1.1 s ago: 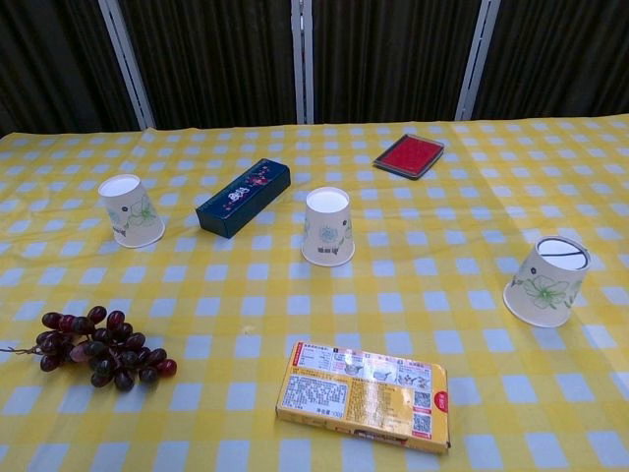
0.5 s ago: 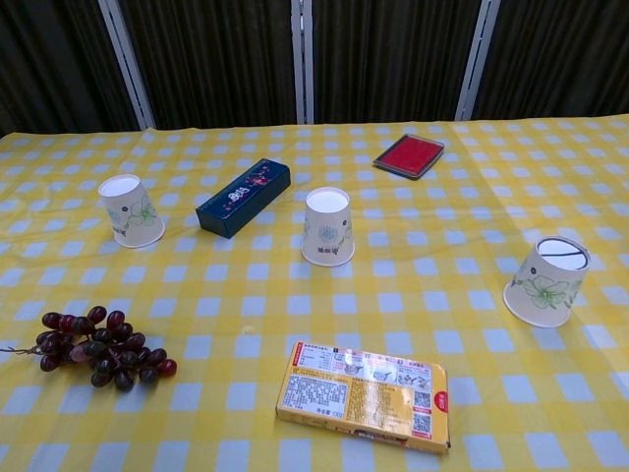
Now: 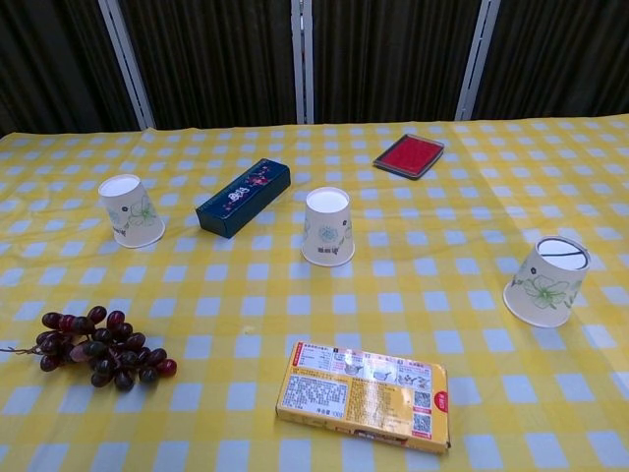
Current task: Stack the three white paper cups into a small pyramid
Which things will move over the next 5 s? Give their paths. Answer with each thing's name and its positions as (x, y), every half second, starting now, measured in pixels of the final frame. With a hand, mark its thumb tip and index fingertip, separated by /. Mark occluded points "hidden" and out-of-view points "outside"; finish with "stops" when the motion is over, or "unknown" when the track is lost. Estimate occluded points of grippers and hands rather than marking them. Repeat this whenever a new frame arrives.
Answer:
white floral paper cup: (132, 211) (132, 211) (132, 211) (133, 210) (138, 205) (171, 168) (240, 169) (265, 201) (284, 225) stops
left robot hand: outside outside (64, 182)/(96, 105) (98, 199)/(130, 162) (110, 198)/(136, 167) (140, 161)/(166, 124) (210, 161)/(240, 122) (241, 194)/(268, 161) (261, 221)/(291, 178) (197, 218)/(237, 130) (77, 187)/(110, 75)

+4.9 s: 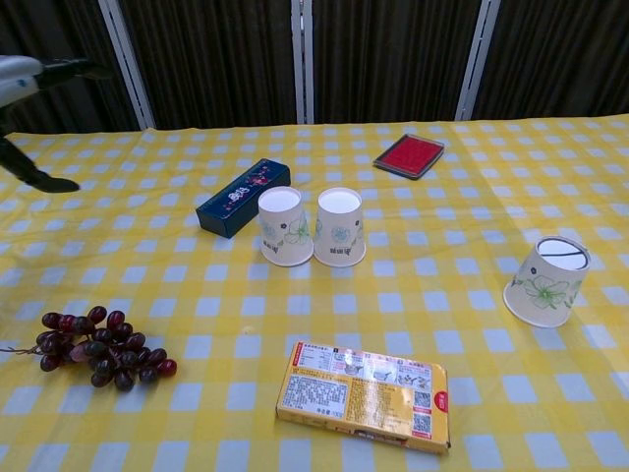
white paper cup with black markings: (546, 282) (546, 282) (546, 282) (546, 282) (547, 282) (517, 242) (437, 143) (351, 142) (314, 163) (309, 173) (306, 175)
right robot hand: outside (627, 192)/(599, 129) (544, 244)/(500, 181) (551, 269)/(509, 214) (570, 282)/(534, 234) (538, 240)/(514, 199) (457, 138)/(435, 93) (366, 137)/(347, 93) (324, 159)/(305, 117) (319, 170)/(300, 127) (334, 169)/(305, 103)

